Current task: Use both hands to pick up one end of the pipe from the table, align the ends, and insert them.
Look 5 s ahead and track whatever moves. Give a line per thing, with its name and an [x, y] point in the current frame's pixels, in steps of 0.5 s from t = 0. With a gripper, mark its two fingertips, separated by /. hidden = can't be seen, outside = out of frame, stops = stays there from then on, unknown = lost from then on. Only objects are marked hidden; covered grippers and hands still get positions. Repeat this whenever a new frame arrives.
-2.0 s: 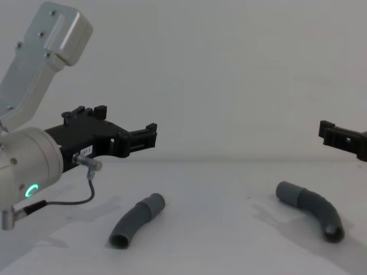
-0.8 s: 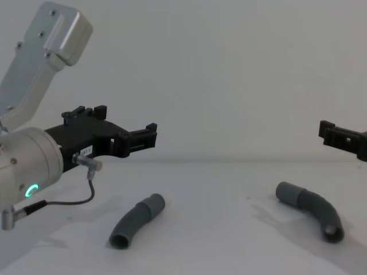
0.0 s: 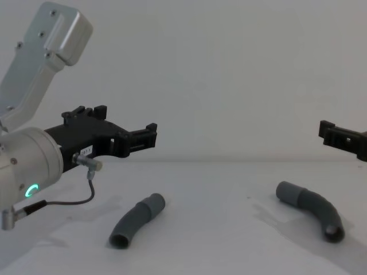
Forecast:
left gripper: [153, 135]/[102, 115] [155, 144]/[104, 126] [154, 175]/[104, 158] [156, 203]/[109, 182] [158, 218]/[115, 195] [160, 221]/[121, 202] [159, 223]/[128, 208] [153, 221]/[134, 211] stops
right gripper: [322, 129]/[366, 127] [322, 129]/[366, 127] [322, 129]/[366, 127] [322, 129]/[366, 127] [322, 129]/[366, 127] [322, 129]/[366, 127] [322, 129]/[366, 127] [321, 132]/[366, 129] [319, 138]/[366, 135] [307, 156]/[356, 150] [294, 174]/[337, 169]

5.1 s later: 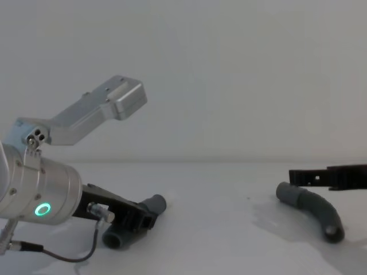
gray hose with white connector: [135, 219] [135, 219] [135, 219] [135, 219] [135, 219] [135, 219] [135, 219] [140, 193] [146, 167] [139, 167] [144, 162]
gray hose with wide socket: [314, 206] [314, 206] [314, 206] [313, 207] [304, 208] [300, 209] [302, 210] [295, 187] [291, 157] [291, 150] [295, 161]
left gripper: [153, 221]/[135, 211] [153, 221]/[135, 211] [153, 221]/[135, 211] [153, 221]/[135, 211] [153, 221]/[135, 211] [153, 221]/[135, 211] [153, 221]/[135, 211] [157, 198]/[140, 187] [164, 171]/[147, 159] [156, 174]/[143, 158] [158, 172]/[149, 152]
right gripper: [292, 178]/[333, 173] [285, 191]/[325, 186] [278, 204]/[317, 197] [277, 209]/[315, 202] [282, 210]/[309, 204] [288, 210]/[304, 205] [291, 210]/[302, 205] [286, 187]/[298, 183] [280, 157]/[298, 152] [281, 150]/[299, 144] [284, 162]/[303, 152]

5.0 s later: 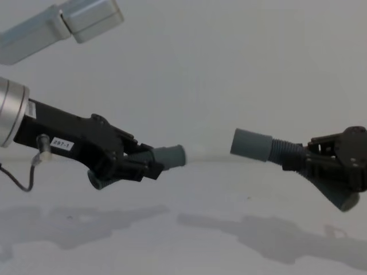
gray hose with white connector: [144, 162] [151, 167] [151, 173] [150, 179] [154, 181] [159, 181] [161, 181] [162, 181] [164, 179] [166, 181] [167, 183]
gray hose with wide socket: [295, 161] [306, 179] [310, 187] [313, 195] [313, 197] [309, 194] [304, 193] [301, 192] [300, 192] stops
left gripper: [158, 172]/[149, 152] [158, 179]/[154, 156] [156, 185]/[154, 161] [154, 192]/[154, 165] [157, 195]/[158, 168] [162, 195]/[163, 168] [165, 195]/[165, 168] [166, 195]/[167, 168] [169, 193]/[169, 167] [171, 195]/[170, 168] [172, 196]/[171, 170]
right gripper: [284, 162]/[303, 152] [296, 182]/[307, 167] [299, 190]/[309, 175] [302, 198]/[311, 182] [301, 200]/[310, 184] [298, 198]/[307, 181] [293, 196]/[302, 180] [289, 195]/[298, 180] [287, 196]/[296, 180] [285, 194]/[294, 179] [283, 192]/[293, 177]

